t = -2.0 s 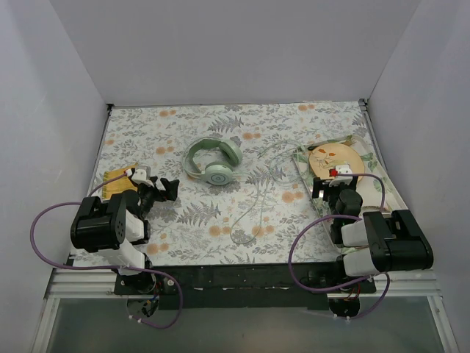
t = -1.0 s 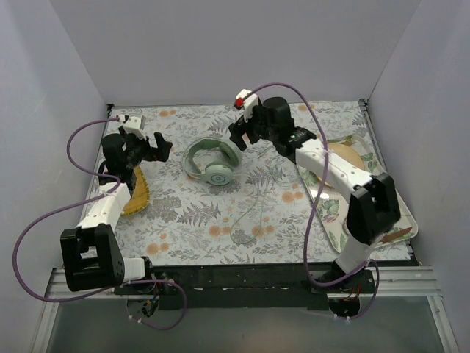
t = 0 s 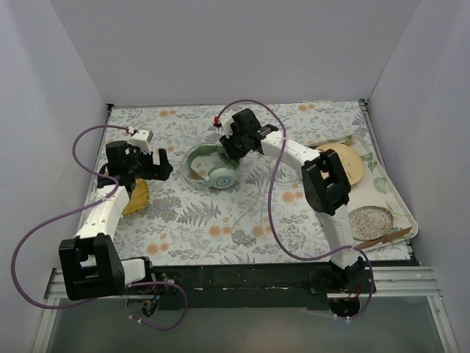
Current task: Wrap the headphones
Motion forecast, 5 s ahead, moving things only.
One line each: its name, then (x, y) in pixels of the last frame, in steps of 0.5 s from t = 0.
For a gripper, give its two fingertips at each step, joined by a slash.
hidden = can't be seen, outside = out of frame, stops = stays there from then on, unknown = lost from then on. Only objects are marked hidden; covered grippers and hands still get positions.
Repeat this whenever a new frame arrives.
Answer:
mint green wired headphones: (212, 165) (195, 179) (195, 179) (195, 179) (196, 177) (188, 141) (185, 122) (183, 107) (179, 125) (209, 170) (225, 178)
robot's left gripper: (150, 164)/(172, 168) (159, 158)/(182, 166) (153, 162)/(172, 170) (164, 169)/(166, 170) (168, 169)/(170, 169) (153, 139)/(155, 139) (151, 124)/(153, 123) (154, 112)/(156, 111) (145, 126)/(147, 126) (175, 154)/(177, 155) (195, 158)/(197, 160)
robot's right gripper: (229, 158)/(234, 152) (211, 167)/(216, 159) (209, 165)/(214, 158) (212, 164)/(217, 156) (207, 167)/(219, 141) (226, 185)/(238, 160) (227, 196)/(239, 176) (221, 182)/(222, 181) (252, 156)/(252, 156) (265, 96)/(265, 96) (236, 85)/(236, 85)

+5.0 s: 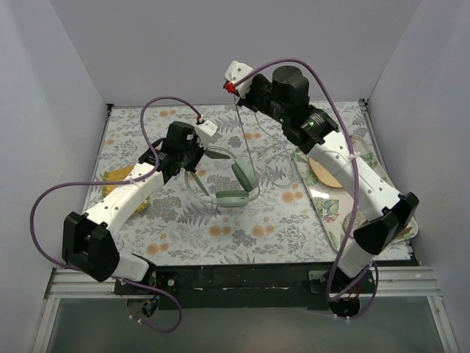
mint green wired headphones: (225, 178) (236, 183) (231, 152) (219, 118) (202, 92) (184, 82) (195, 121) (210, 156) (220, 177) (233, 180) (233, 152)
robot's left gripper: (195, 158)/(197, 160) (215, 158)/(217, 159) (206, 128)/(207, 129) (185, 97)/(188, 98) (167, 84)/(169, 84) (157, 95)/(159, 94) (152, 125)/(154, 124) (176, 134)/(179, 135) (190, 157)/(192, 158) (206, 155)/(208, 156) (208, 119)/(210, 121)
robot's right gripper: (236, 85)/(236, 85) (218, 104)/(218, 104) (223, 133)/(224, 130) (208, 151)/(213, 142) (208, 152)/(208, 152) (195, 176)/(195, 176) (212, 196)/(212, 196) (248, 171)/(248, 171) (255, 140)/(255, 140) (257, 132)/(257, 132) (221, 152)/(227, 140)

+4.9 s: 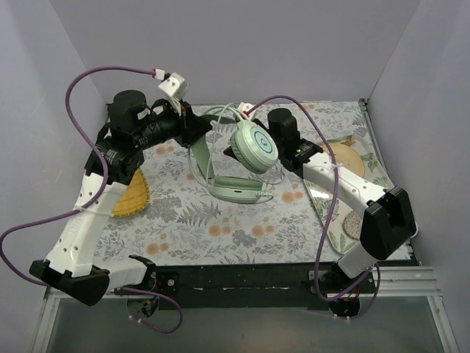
mint green wired headphones: (235, 157) (221, 119) (207, 94) (197, 111) (207, 109) (184, 81) (185, 130) (207, 163) (218, 172) (225, 164) (225, 143)
robot's left gripper: (210, 124)/(212, 126) (190, 93)/(192, 94) (164, 86)/(167, 86) (153, 100)/(156, 100) (179, 100)/(181, 101) (153, 90)/(155, 89) (138, 129)/(141, 129) (173, 146)/(175, 147) (187, 154)/(189, 155) (196, 144)/(198, 145) (191, 117)/(194, 118)
robot's right gripper: (223, 151)/(230, 140) (217, 158)/(223, 149) (224, 174)/(224, 174) (278, 144)/(278, 144) (273, 151)/(273, 151) (219, 182)/(219, 182) (213, 194)/(213, 194) (235, 155)/(235, 155) (235, 148)/(235, 148) (229, 155)/(233, 148) (221, 164)/(225, 157)

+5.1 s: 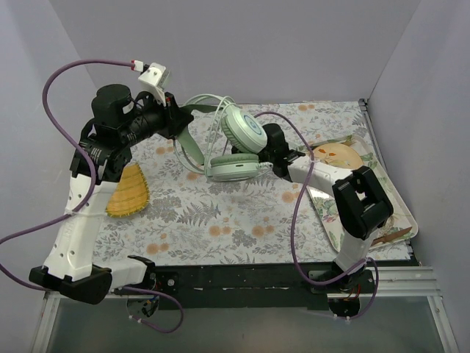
mint green wired headphones: (225, 140) (206, 105) (181, 97) (173, 131) (199, 155) (219, 174) (231, 175) (234, 161) (233, 137) (231, 126) (231, 126)
robot's left gripper: (191, 114)/(193, 116) (169, 95)/(172, 95) (136, 99)/(138, 98) (128, 126)/(131, 125) (169, 146)/(172, 147) (188, 153)/(190, 155) (204, 151)/(206, 153) (210, 124)/(213, 126) (208, 105)/(210, 107) (201, 95)/(203, 96) (201, 95)/(203, 96)
robot's right gripper: (222, 167)/(227, 161) (232, 184)/(232, 184) (219, 209)/(219, 209) (216, 210)/(216, 210) (242, 148)/(242, 148) (230, 138)/(230, 138) (239, 143)/(240, 141) (228, 154)/(231, 147) (227, 155)/(232, 149) (229, 180)/(237, 165) (216, 173)/(226, 157)

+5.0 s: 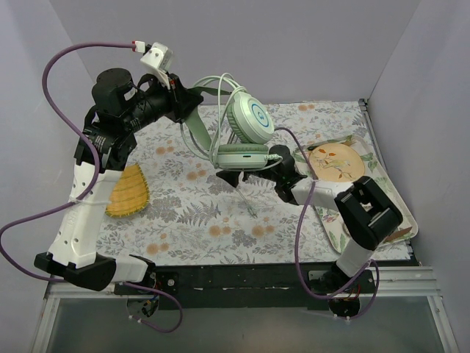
mint green wired headphones: (231, 126) (229, 122) (200, 96) (191, 110) (196, 108) (195, 92) (184, 114) (198, 168) (212, 185) (222, 184) (226, 173)
robot's left gripper: (201, 95)/(203, 96) (198, 93)/(201, 94) (155, 93)/(157, 92) (147, 105)/(150, 105) (154, 98)/(156, 98) (162, 94)/(165, 93) (145, 114)/(147, 113) (166, 151)/(168, 151) (187, 161)/(189, 163) (200, 156)/(202, 157) (207, 141)/(209, 142)
robot's right gripper: (216, 173)/(226, 157) (218, 166)/(218, 166) (203, 200)/(203, 200) (229, 202)/(229, 202) (268, 178)/(268, 178) (238, 188)/(238, 188) (205, 210)/(205, 210) (223, 189)/(223, 189) (232, 162)/(232, 162) (230, 160)/(231, 157) (219, 170)/(222, 160)

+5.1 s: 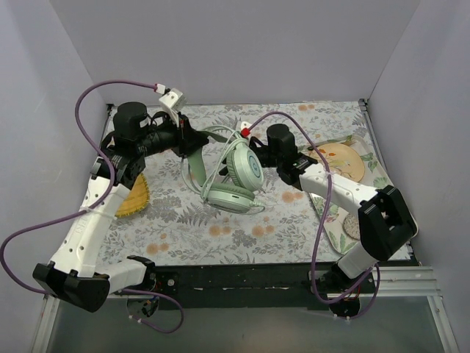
mint green wired headphones: (226, 171) (226, 157) (223, 144) (221, 143) (220, 141) (221, 139) (222, 137) (218, 139) (208, 147) (204, 159) (206, 172)
robot's left gripper: (207, 138)/(209, 139) (203, 128)/(205, 129) (195, 120)/(197, 121) (191, 118)/(193, 119) (190, 118)/(192, 118) (190, 115)/(192, 116) (190, 114)/(192, 115) (180, 121)/(183, 120) (166, 155)/(168, 153) (167, 166)/(170, 165) (170, 176)/(172, 175)
robot's right gripper: (219, 172)/(222, 162) (222, 173)/(225, 164) (229, 173)/(235, 164) (242, 167)/(260, 153) (245, 185)/(259, 166) (234, 174)/(245, 156) (230, 160)/(238, 152) (223, 165)/(223, 165) (210, 188)/(210, 188) (205, 196)/(205, 196) (207, 194)/(209, 196)

